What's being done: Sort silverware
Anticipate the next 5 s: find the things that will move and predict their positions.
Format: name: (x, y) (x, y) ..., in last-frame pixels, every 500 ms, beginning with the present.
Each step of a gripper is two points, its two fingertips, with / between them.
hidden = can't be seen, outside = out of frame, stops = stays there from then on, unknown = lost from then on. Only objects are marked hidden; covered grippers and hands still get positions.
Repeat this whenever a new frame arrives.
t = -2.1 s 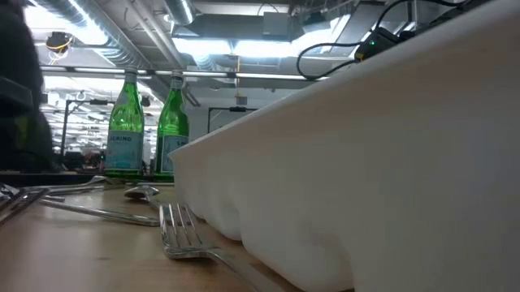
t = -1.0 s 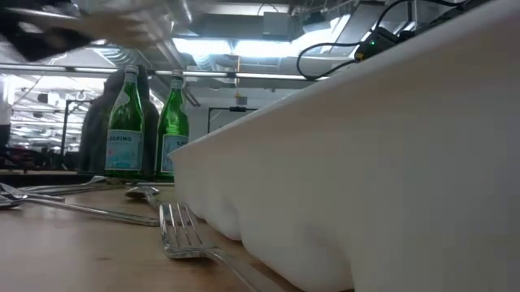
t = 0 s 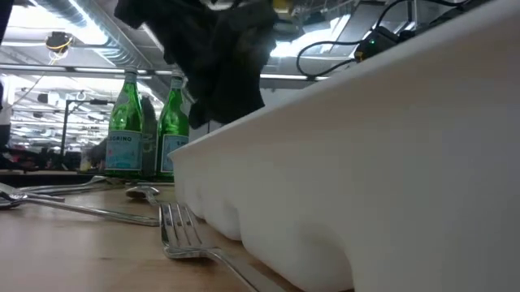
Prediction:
robot's left gripper: (271, 143)/(272, 142) (274, 183)/(276, 182) (272, 170)/(285, 160) (281, 88)/(290, 75) (262, 67)/(270, 53) (227, 82)/(236, 71) (227, 81)/(236, 70) (223, 71)/(231, 59) (204, 0)/outside outside outside
robot's right gripper: (339, 127)/(340, 133) (329, 107)/(329, 115) (325, 109)/(325, 116) (304, 121)/(301, 124) (289, 155)/(287, 157) (288, 166)/(286, 168) (289, 187)/(287, 188) (285, 187)/(284, 187) (267, 159)/(267, 159) (224, 38)/(224, 38) outside

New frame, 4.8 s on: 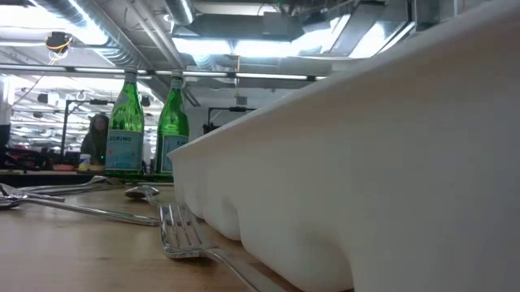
silver spoon: hidden hidden hidden hidden (266, 2) (268, 2) (270, 2) (271, 2) (271, 2) (269, 4) (273, 42)
robot's left gripper: outside outside outside outside outside outside outside outside outside outside (268, 5)/(268, 5)
robot's right gripper: outside outside outside outside outside outside outside outside outside outside (305, 0)/(298, 18)

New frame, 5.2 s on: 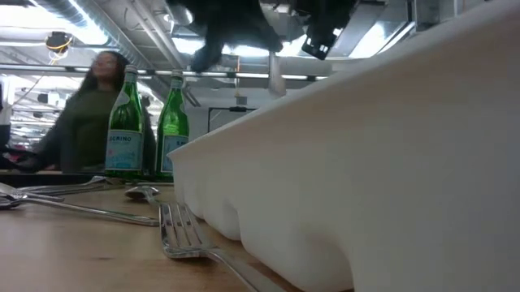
silver spoon: (275, 67) (245, 88) hidden hidden hidden hidden hidden hidden hidden hidden hidden
robot's left gripper: (282, 52)/(282, 52) (242, 129)/(242, 129) (245, 171)/(245, 171) (258, 179)/(263, 176) (265, 133)/(275, 123) (229, 122)/(239, 117) (151, 139)/(161, 138) (120, 150)/(129, 152) (82, 149)/(90, 151) (76, 179)/(86, 182) (84, 188)/(94, 190)
robot's right gripper: (321, 18)/(315, 34) (323, 20)/(315, 36) (321, 21)/(314, 36) (321, 21)/(313, 36) (321, 23)/(314, 38) (311, 44)/(306, 55) (308, 64)/(304, 73) (323, 94)/(319, 103) (307, 93)/(304, 101) (298, 91)/(294, 99) (297, 91)/(294, 99)

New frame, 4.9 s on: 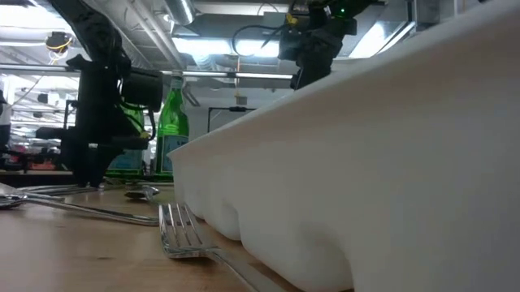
silver fork: (75, 185) (75, 185) (76, 185) (118, 127) (161, 70) (161, 48) (168, 30) (172, 15) (174, 11) (172, 15) (210, 51)
robot's left gripper: (84, 188)/(94, 190) (89, 189)/(93, 190) (92, 185)/(93, 185) (97, 160)/(97, 159) (179, 70)/(179, 70) (181, 63)/(181, 62) (191, 41)/(191, 40) (197, 24)/(198, 23) (199, 21)/(199, 20) (199, 25)/(199, 24) (197, 41)/(198, 20)
robot's right gripper: (297, 91)/(294, 99) (297, 91)/(294, 98) (297, 91)/(294, 98) (296, 85)/(292, 94) (264, 57)/(257, 65) (230, 48)/(227, 47) (220, 31)/(216, 29) (219, 28)/(214, 26) (215, 22)/(211, 21) (219, 28)/(218, 28) (232, 39)/(232, 39)

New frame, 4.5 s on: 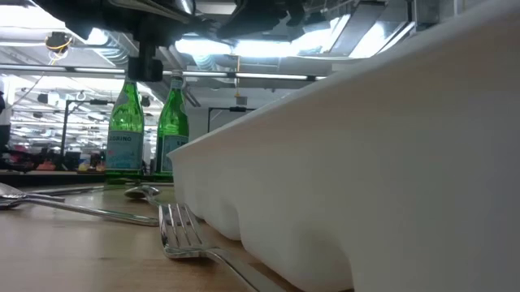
silver fork: (172, 15) (210, 51) (248, 87) hidden hidden hidden hidden hidden hidden hidden hidden
large silver spoon: (75, 208) (75, 208) (75, 208) (75, 208) (75, 208) (75, 208) (75, 208) (75, 208) (77, 206) (83, 187) (87, 144)
small silver spoon: (151, 199) (151, 199) (151, 199) (151, 199) (151, 199) (151, 199) (151, 199) (151, 199) (155, 197) (158, 190) (152, 175)
robot's left gripper: (199, 25)/(199, 24) (197, 41)/(198, 20) (186, 60)/(188, 40) (185, 62)/(186, 42) (176, 71)/(178, 51) (93, 76)/(87, 49) (55, 133)/(24, 114) (47, 213)/(11, 212) (41, 221)/(37, 221) (45, 205)/(44, 205) (59, 146)/(58, 146)
robot's right gripper: (219, 28)/(218, 28) (232, 39)/(232, 39) (303, 82)/(302, 83) (322, 144)/(322, 144) (312, 152)/(312, 153) (308, 146)/(306, 154) (295, 109)/(293, 120) (257, 39)/(256, 54) (245, 2)/(244, 19) (255, 9)/(253, 25) (274, 21)/(273, 37)

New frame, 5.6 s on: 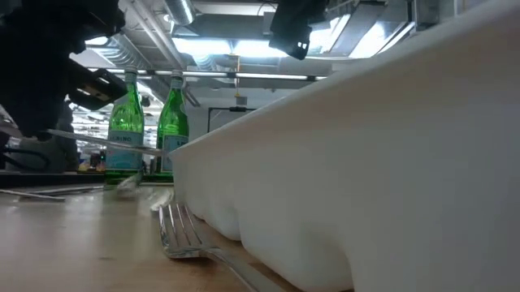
large silver spoon: (75, 136) (97, 115) (179, 86) (230, 66) (235, 61) (241, 56) (241, 63) (238, 72) (234, 83) (233, 97) (214, 81)
small silver spoon: (142, 190) (128, 200) stops
robot's left gripper: (42, 137)/(41, 137) (66, 121)/(65, 120) (190, 85)/(189, 85) (216, 80)/(216, 80) (222, 70)/(222, 70) (223, 70)/(223, 70) (222, 72)/(221, 72) (225, 71)/(222, 69) (229, 43)/(230, 36) (173, 66)/(176, 59) (165, 89)/(169, 85)
robot's right gripper: (274, 20)/(273, 36) (282, 29)/(279, 46) (248, 5)/(244, 26) outside/(252, 23) (247, 22)/(250, 43) (244, 28)/(249, 50) (246, 49)/(247, 52) (243, 51)/(243, 52) (241, 76)/(241, 77) (235, 91)/(235, 92) (214, 75)/(215, 76)

